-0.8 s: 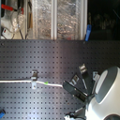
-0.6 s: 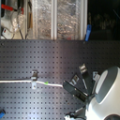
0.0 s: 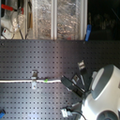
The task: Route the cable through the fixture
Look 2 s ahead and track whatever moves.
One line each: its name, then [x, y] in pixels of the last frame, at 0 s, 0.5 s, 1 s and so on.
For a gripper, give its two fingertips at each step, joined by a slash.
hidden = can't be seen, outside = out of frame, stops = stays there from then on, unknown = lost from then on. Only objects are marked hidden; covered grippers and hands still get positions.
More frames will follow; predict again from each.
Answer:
white cable: [34, 81] [33, 80] [31, 79] [30, 79] [29, 80]
robot gripper: [69, 83]/[71, 80] [65, 77]/[68, 75] [61, 72]/[63, 69] [58, 69]/[61, 67] [56, 67]/[59, 65]

